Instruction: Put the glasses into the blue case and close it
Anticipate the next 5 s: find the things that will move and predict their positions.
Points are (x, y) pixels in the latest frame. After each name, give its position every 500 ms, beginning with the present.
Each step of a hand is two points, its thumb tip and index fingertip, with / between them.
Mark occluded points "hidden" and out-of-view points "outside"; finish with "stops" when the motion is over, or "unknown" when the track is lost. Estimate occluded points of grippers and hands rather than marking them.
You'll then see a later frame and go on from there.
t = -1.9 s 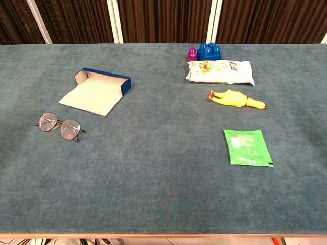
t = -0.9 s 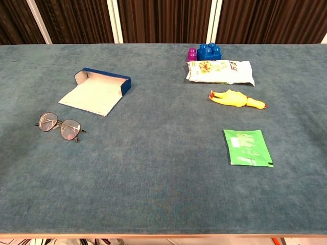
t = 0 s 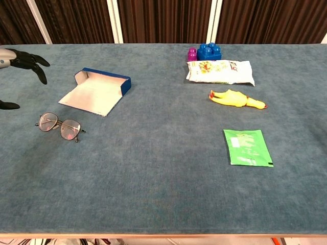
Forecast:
wire-frame glasses: (60, 127) (60, 127) (60, 127) (60, 127) (60, 124) (65, 108) (78, 89) (90, 86) (95, 89) (98, 88) (100, 87)
five-fingered robot hand: (19, 107)/(45, 83) (34, 116)/(52, 103) (49, 124)/(62, 115) (58, 126)/(66, 119) (59, 122)/(65, 118) (62, 105)/(66, 103) (75, 86)/(78, 84) (87, 84)/(91, 81) (93, 86)/(97, 83) (97, 86)/(101, 83) (99, 86)/(102, 82)

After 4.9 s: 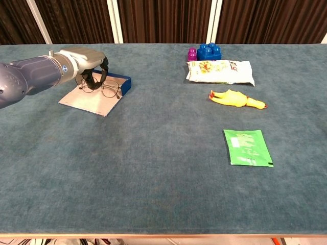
wire-frame glasses: (100, 87) (100, 88) (100, 88) (100, 88) (100, 88) (100, 88) (100, 88) (104, 86) (108, 84) stops
five-fingered robot hand: (99, 85)/(102, 81) (99, 86)/(105, 77) (90, 84)/(99, 67) (77, 90)/(85, 70) (78, 103)/(91, 76) (83, 108)/(97, 82) (87, 110)/(100, 85) (92, 108)/(104, 84) (99, 105)/(111, 82) (100, 105)/(111, 81) (88, 105)/(101, 83)

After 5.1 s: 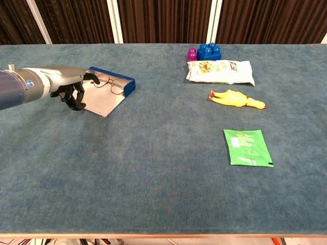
wire-frame glasses: (110, 84) (110, 84) (110, 84) (110, 84) (111, 83) (113, 81) (115, 78) (117, 76) (117, 76) (116, 77) (111, 81)
blue glasses case: (100, 91) (100, 91) (100, 91) (100, 91) (101, 91) (104, 88) (109, 82) (113, 79) (113, 79) (112, 79) (107, 82)
five-fingered robot hand: (85, 105)/(99, 83) (70, 110)/(89, 80) (65, 112)/(88, 84) (80, 112)/(101, 88) (87, 111)/(106, 90) (91, 107)/(107, 91) (96, 96)/(109, 84) (98, 87)/(109, 78) (96, 88)/(101, 83) (93, 88)/(96, 85) (88, 86)/(91, 82)

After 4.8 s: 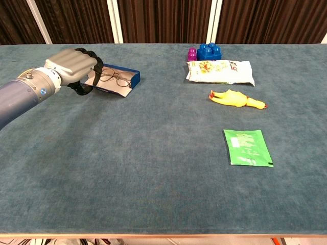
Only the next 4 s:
wire-frame glasses: (115, 78) (104, 86) (101, 89) hidden hidden hidden hidden hidden hidden
blue glasses case: (111, 80) (100, 85) (98, 86) (99, 87) (100, 87) stops
five-fingered robot hand: (92, 88)/(95, 85) (81, 84)/(85, 78) (83, 76)/(88, 70) (89, 77)/(93, 71) (93, 76)/(97, 70) (98, 78)/(103, 72) (99, 80)/(115, 60) (90, 66)/(109, 38) (18, 71)/(39, 30)

